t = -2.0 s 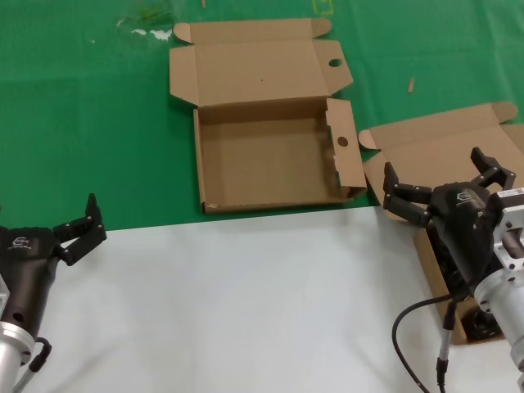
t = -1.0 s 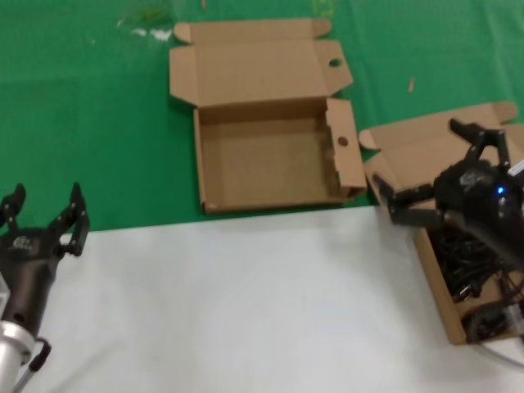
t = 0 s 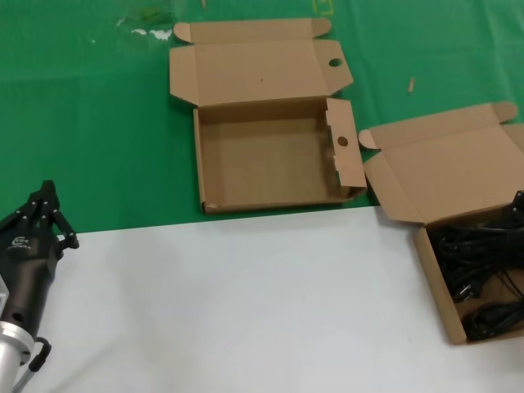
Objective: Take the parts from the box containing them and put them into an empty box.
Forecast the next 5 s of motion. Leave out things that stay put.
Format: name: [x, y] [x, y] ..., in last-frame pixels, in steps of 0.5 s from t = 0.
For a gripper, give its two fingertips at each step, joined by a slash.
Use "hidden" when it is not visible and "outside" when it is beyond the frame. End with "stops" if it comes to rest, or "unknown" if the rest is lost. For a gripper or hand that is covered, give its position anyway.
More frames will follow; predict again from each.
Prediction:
coiled black power cable: [486, 244] [486, 244] [486, 244] [486, 243] [450, 192] [355, 155] [288, 154] [274, 164] [273, 170] stops
left gripper: [46, 182]/[51, 182] [46, 182]/[51, 182] [46, 182]/[51, 182] [46, 182]/[51, 182] [46, 182]/[51, 182] [46, 182]/[51, 182] [46, 182]/[51, 182] [46, 182]/[51, 182] [41, 182]/[55, 182] [33, 182]/[63, 182] [19, 185]/[74, 184]
right gripper: [499, 277]/[493, 219] [502, 262]/[498, 230] [503, 251]/[501, 237] [503, 248]/[501, 238] [461, 193]/[461, 184] [362, 156]/[363, 147] [291, 155]/[292, 146] [276, 168]/[277, 142] [271, 179]/[282, 131] [267, 186]/[291, 117] [266, 183]/[306, 104]

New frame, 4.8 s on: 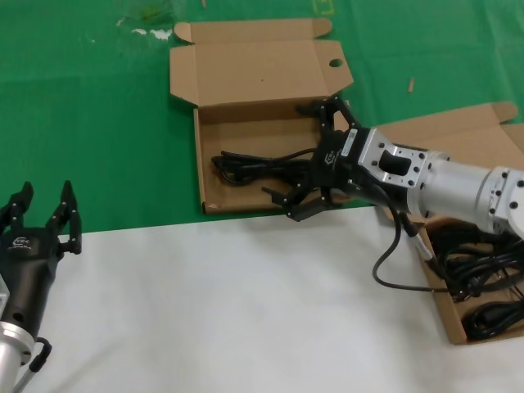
left gripper: [28, 183]/[67, 182] [7, 189]/[84, 187] [0, 197]/[90, 192] stops
right gripper: [264, 190]/[297, 108] [269, 173]/[318, 99] [296, 162]/[362, 102] [342, 164]/[418, 126] [387, 166]/[475, 151] stops

